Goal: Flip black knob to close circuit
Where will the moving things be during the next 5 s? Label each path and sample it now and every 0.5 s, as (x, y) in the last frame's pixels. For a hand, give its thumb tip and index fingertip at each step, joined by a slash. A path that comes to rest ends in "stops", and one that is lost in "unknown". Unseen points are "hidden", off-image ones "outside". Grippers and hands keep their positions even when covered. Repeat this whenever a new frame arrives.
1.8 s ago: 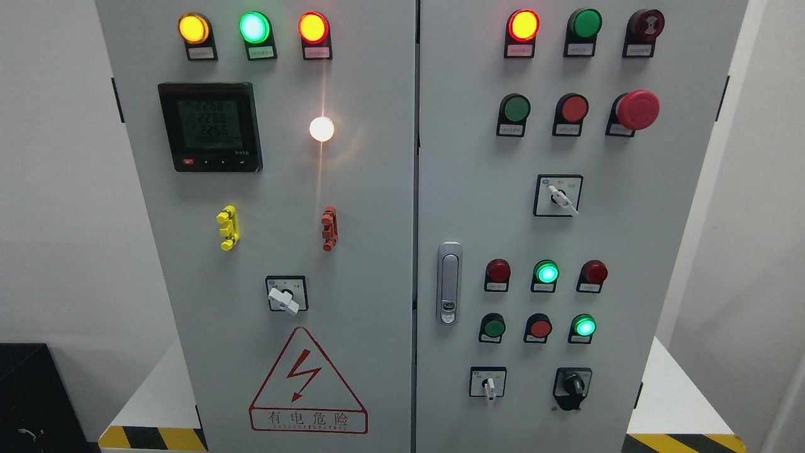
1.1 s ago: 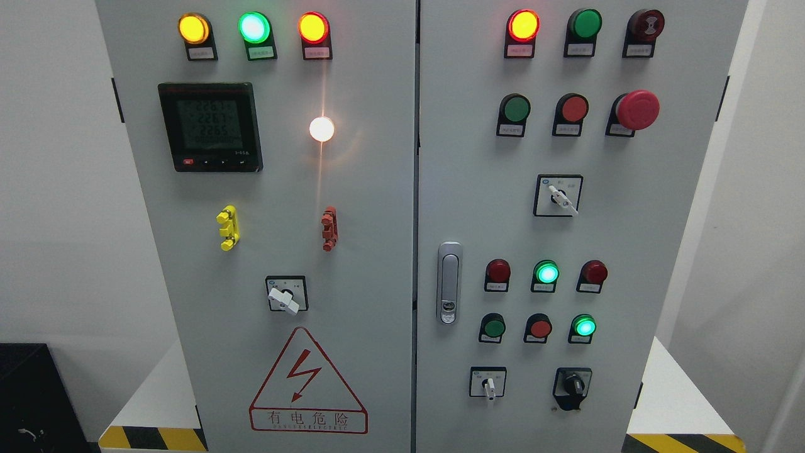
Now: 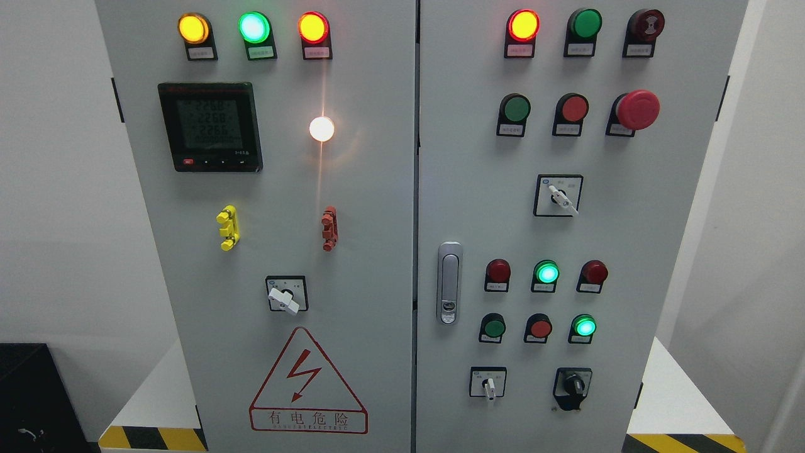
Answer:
robot hand: outside outside outside outside outside outside outside outside (556, 442)/(605, 448) (554, 429)/(601, 445) (552, 410)/(597, 439)

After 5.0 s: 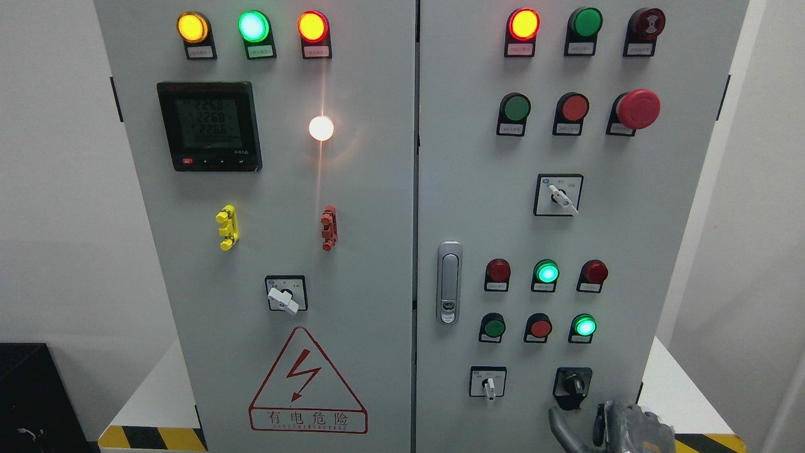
robot hand: (552, 410)/(597, 439) (553, 403)/(599, 433) (557, 399)/(602, 430) (560, 398)/(606, 429) (564, 399)/(610, 430) (568, 401)/(615, 431) (571, 401)/(618, 430) stops

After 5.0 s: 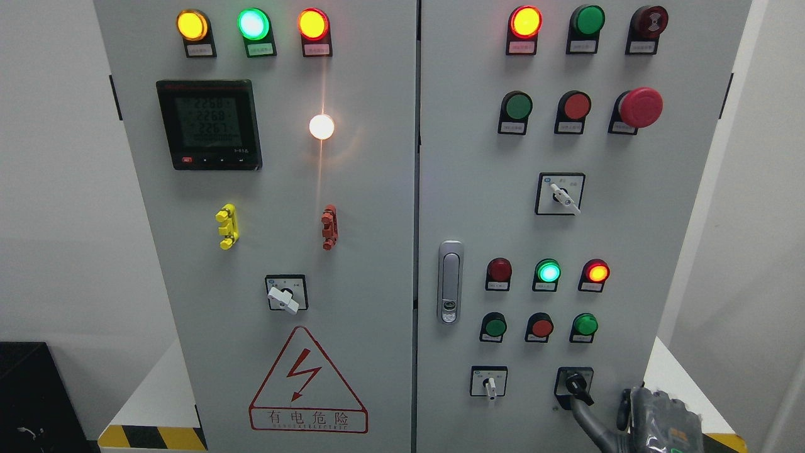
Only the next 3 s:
robot hand: (575, 400)/(621, 425) (566, 403)/(612, 429) (560, 412)/(604, 436) (557, 431)/(600, 447) outside outside (594, 437)/(635, 452)

